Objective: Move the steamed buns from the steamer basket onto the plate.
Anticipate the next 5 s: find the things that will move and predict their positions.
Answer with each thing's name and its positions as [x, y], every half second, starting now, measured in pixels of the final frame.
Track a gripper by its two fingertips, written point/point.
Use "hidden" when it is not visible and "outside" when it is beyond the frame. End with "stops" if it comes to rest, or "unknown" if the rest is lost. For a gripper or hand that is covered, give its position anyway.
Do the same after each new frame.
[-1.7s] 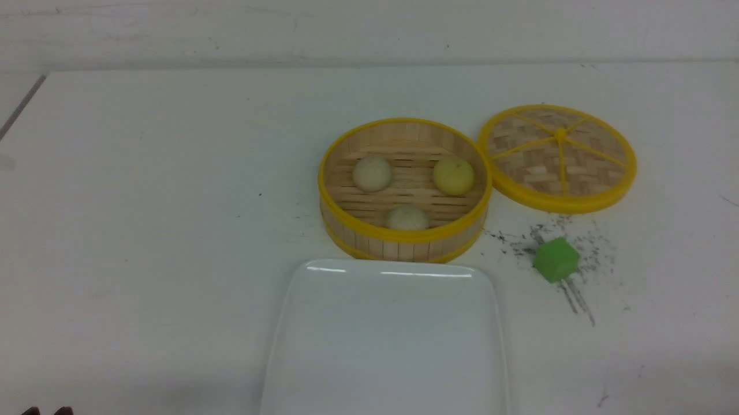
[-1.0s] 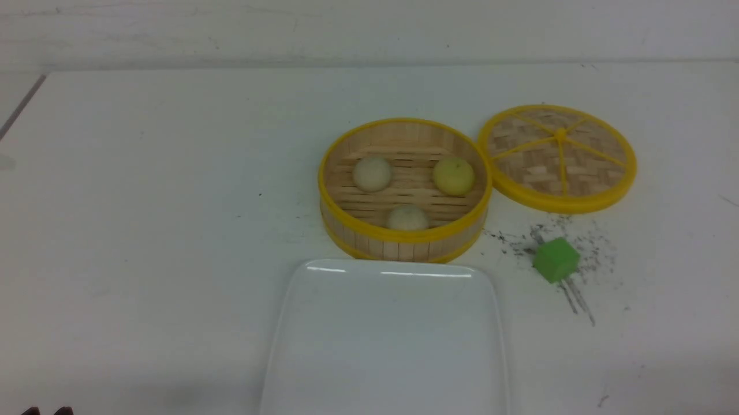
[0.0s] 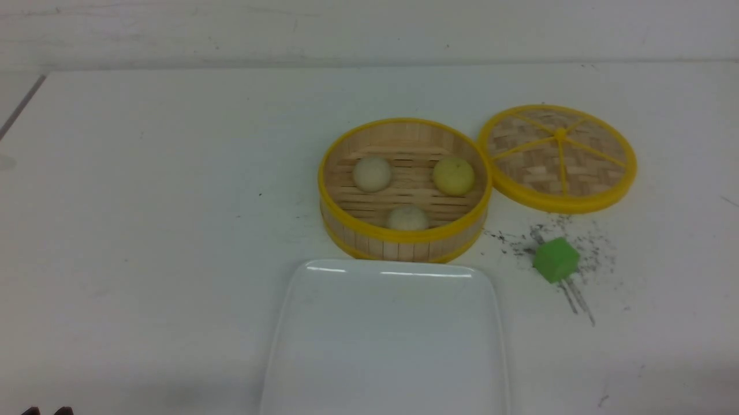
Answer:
robot's left gripper: outside outside outside outside outside outside/[69, 414] [72, 402]/[88, 390] [70, 399]/[85, 386] [70, 398]/[85, 385] [42, 363]/[57, 352] [42, 360]/[61, 352]

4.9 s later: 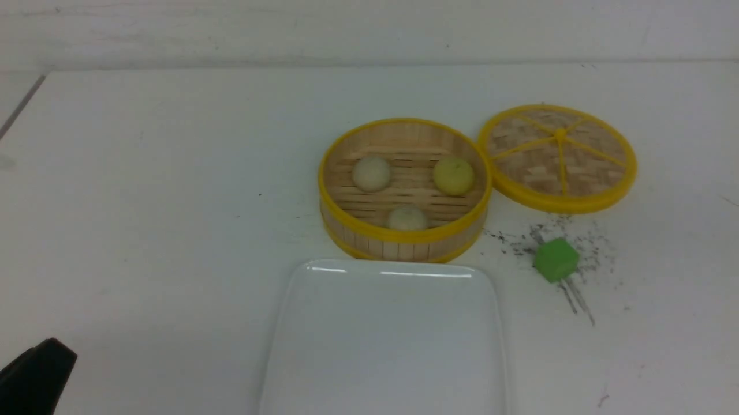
yellow steamed bun: [454, 175] [454, 175] [454, 175] [454, 175] [454, 175] [455, 149] [468, 112] [489, 190] [475, 374] [452, 403] [452, 406]
robot's left gripper: [37, 356]/[57, 348] [44, 363]/[66, 356] [42, 361]/[66, 355] [50, 367]/[74, 362] stops
robot's right gripper: outside [574, 25]/[586, 21] [472, 157]/[481, 146] [456, 160]/[465, 149] [451, 178]/[463, 163] [452, 169]/[452, 169] [476, 89]/[477, 88] [472, 136]/[473, 135] [492, 379]/[492, 377] [453, 395]/[453, 393] [457, 397]/[460, 387]

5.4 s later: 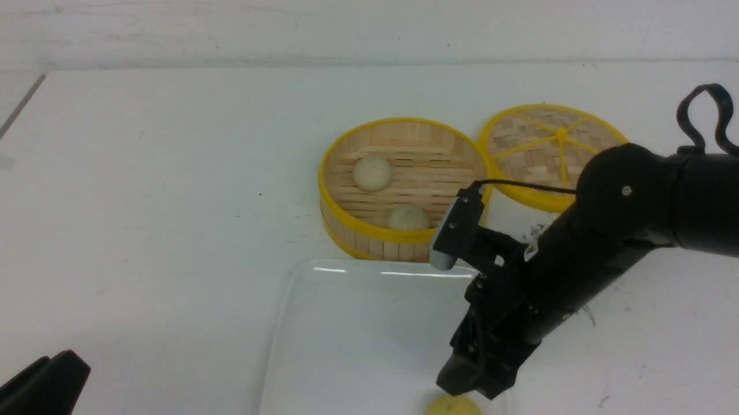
white steamed bun: [408, 222] [408, 222] [408, 222] [408, 222] [408, 222] [408, 222] [408, 222] [417, 173] [463, 148] [506, 285] [463, 342]
robot's left gripper: [51, 367]/[74, 362] [51, 367]/[74, 362] [55, 371]/[79, 366] [61, 377]/[84, 372] [61, 377]/[85, 373] [61, 377]/[85, 373] [61, 377]/[84, 373] [60, 378]/[84, 373] [55, 373]/[79, 368] stops
robot's right gripper: [446, 389]/[457, 355] [448, 209]/[470, 171] [448, 151]/[472, 129] [421, 188]/[442, 172] [403, 205]/[423, 191] [397, 214]/[417, 201] [403, 210]/[410, 205] [409, 174]/[410, 173] [462, 125]/[463, 124] [503, 256]/[504, 255] [460, 325]/[461, 324]

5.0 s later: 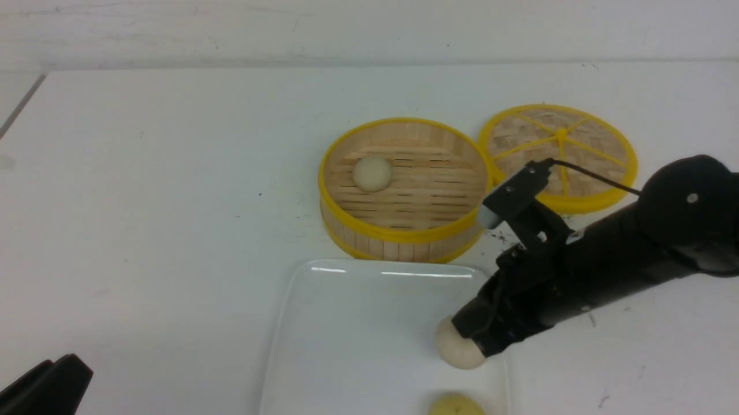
white steamed bun: [463, 342] [451, 361] stops
robot's left gripper: [54, 371]/[77, 366] [53, 371]/[77, 366] [49, 364]/[74, 361] [46, 357]/[70, 352] [56, 277]/[83, 274] [156, 136]/[180, 137] [287, 120]/[301, 123] [329, 152]/[344, 160] [344, 142]/[367, 154] [351, 153]/[373, 164] [354, 163]/[376, 173]
robot's right gripper: [460, 325]/[461, 324] [448, 345]/[449, 344] [428, 341]/[453, 313] [531, 158]/[560, 116] outside outside outside stops

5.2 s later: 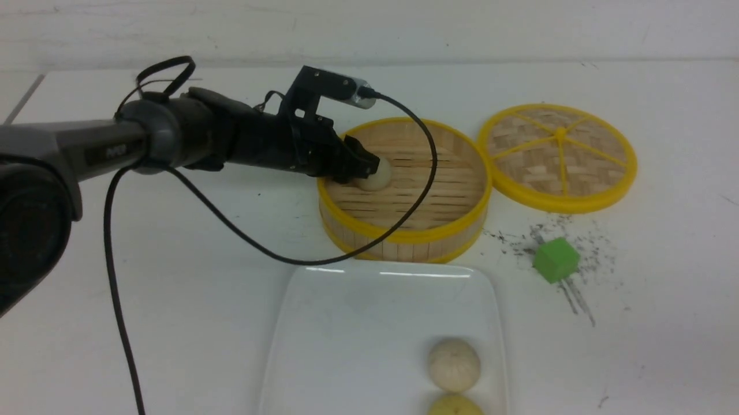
white steamed bun: [372, 173] [372, 160] [366, 136] [335, 105] [302, 117] [268, 129] [283, 168] [330, 252] [321, 331] [323, 387] [336, 408]
robot's left gripper: [360, 157]/[378, 164] [374, 164]/[375, 165] [367, 116]/[369, 116] [325, 91]/[327, 91] [304, 148]/[306, 149] [230, 137]/[232, 138] [273, 113]/[275, 114] [328, 224]/[330, 224] [316, 317]/[318, 318] [318, 372]/[320, 372] [326, 383]/[328, 384]

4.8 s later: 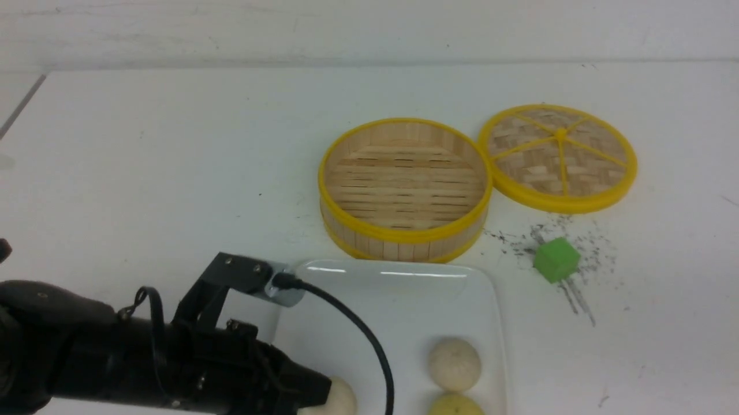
white steamed bun: [327, 403] [349, 414] stops
robot's left gripper: [320, 384]/[322, 385] [338, 394]/[346, 399] [351, 363]/[376, 372] [355, 349]/[380, 359] [361, 349]/[384, 362] [364, 350]/[386, 364] [371, 308]/[392, 331] [378, 256]/[399, 283] [295, 62]/[335, 93] outside outside

